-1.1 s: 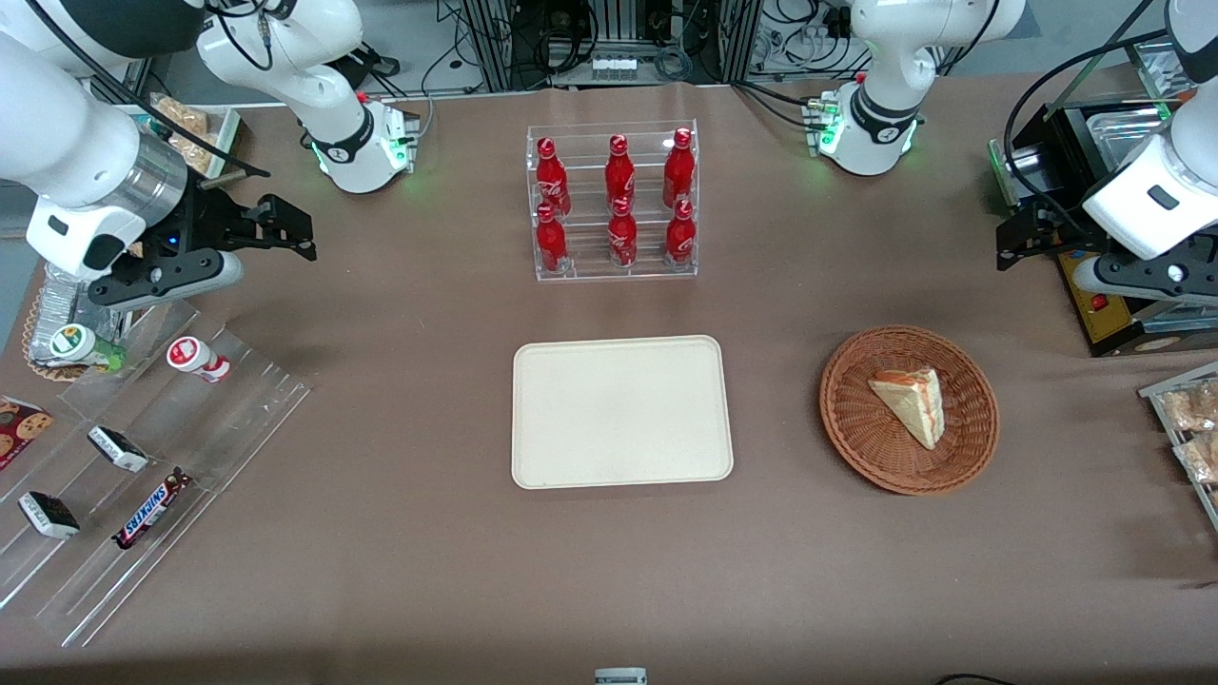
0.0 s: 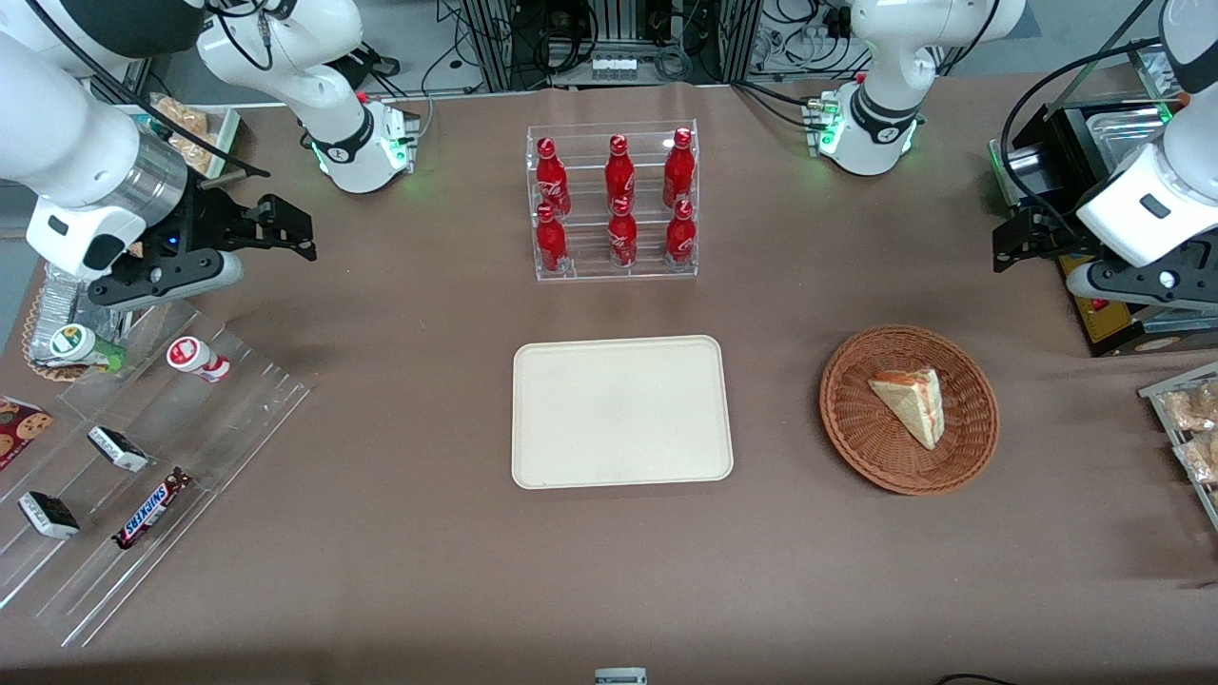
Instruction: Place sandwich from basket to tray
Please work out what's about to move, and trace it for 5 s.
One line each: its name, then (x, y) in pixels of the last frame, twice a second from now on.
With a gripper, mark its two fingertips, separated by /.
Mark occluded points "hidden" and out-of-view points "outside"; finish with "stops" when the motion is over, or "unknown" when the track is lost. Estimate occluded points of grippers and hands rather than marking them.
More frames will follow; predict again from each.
triangular sandwich: (913, 403) (913, 403) (913, 403) (913, 403) (913, 403) (913, 407) (799, 421) (657, 411) (644, 409) (632, 408) (626, 407)
gripper: (1000, 266)/(1081, 274) (991, 281)/(1069, 287) (937, 346)/(1002, 348) (917, 381)/(968, 366) (908, 410)/(932, 374) (911, 396)/(921, 387) (794, 405)/(803, 402) (653, 392)/(661, 390) (624, 385)/(632, 384) (611, 395)/(643, 389) (663, 381)/(725, 366)

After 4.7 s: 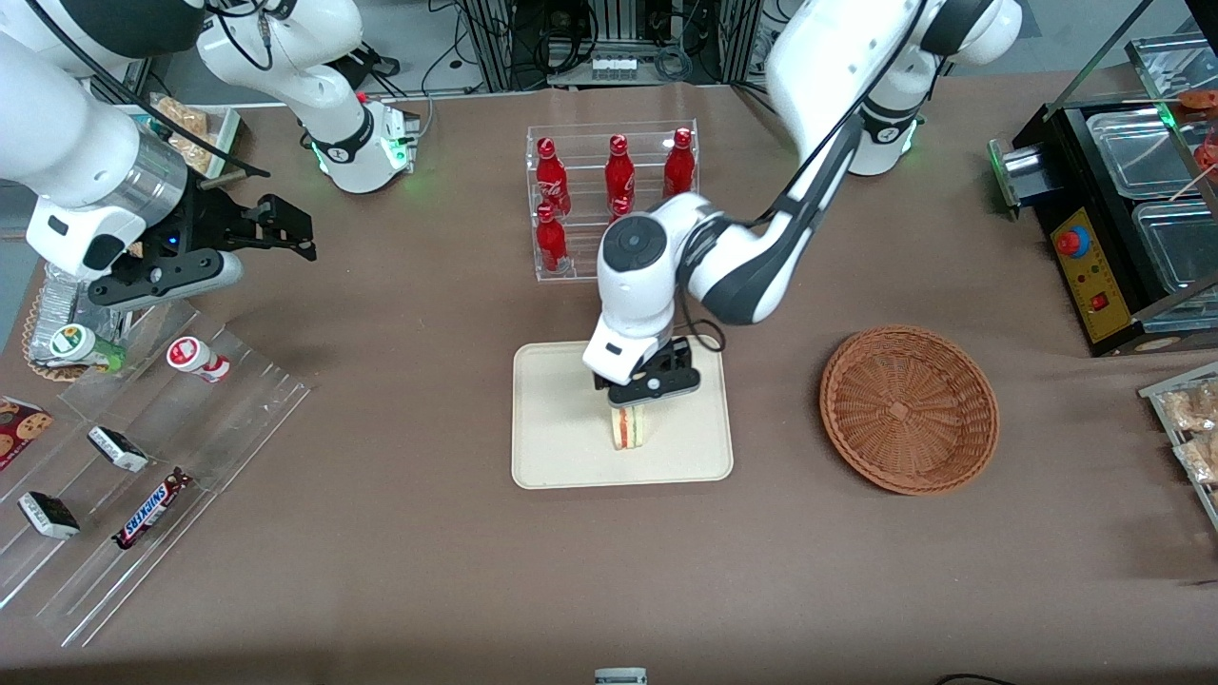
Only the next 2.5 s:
gripper: (619, 394)/(668, 382) (709, 367)/(775, 349) (825, 367)/(893, 348) (933, 304)/(1009, 298) (1020, 261)/(1100, 263) (1028, 263)/(1108, 266)

